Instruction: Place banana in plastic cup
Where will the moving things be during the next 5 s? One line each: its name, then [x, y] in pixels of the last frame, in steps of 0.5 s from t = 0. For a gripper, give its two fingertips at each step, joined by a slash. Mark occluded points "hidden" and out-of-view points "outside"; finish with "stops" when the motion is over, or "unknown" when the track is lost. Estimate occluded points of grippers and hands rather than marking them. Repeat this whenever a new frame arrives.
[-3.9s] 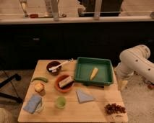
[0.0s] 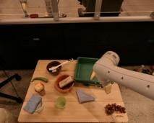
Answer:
robot's right gripper: [107, 92]/[96, 76] [102, 92]/[90, 77] [95, 92]/[83, 78] [99, 88]/[85, 74] [97, 82]/[82, 71] [94, 78]/[79, 69] [94, 73]/[79, 65] [94, 70]/[80, 62] [94, 68]/[80, 61] [95, 68]/[82, 61] [97, 68]/[84, 61]

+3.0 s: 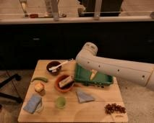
robot's right gripper: [94, 73]/[79, 65] [94, 70]/[80, 62] [94, 68]/[80, 61] [95, 68]/[82, 61] [97, 68]/[84, 61] [97, 69]/[85, 61] [98, 69]/[86, 62] [99, 71]/[87, 64] [99, 73]/[88, 66] [100, 74]/[89, 67] [101, 75]/[89, 68]

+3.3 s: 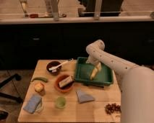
robot's right gripper: [98, 70]/[86, 63] [100, 72]/[88, 65] [100, 73]/[88, 66] [100, 74]/[89, 68] [101, 75]/[89, 69] [101, 76]/[89, 69] [101, 76]/[89, 70] [101, 77]/[90, 70] [99, 76]/[91, 72] [96, 74]/[94, 74] [96, 72]/[95, 72]

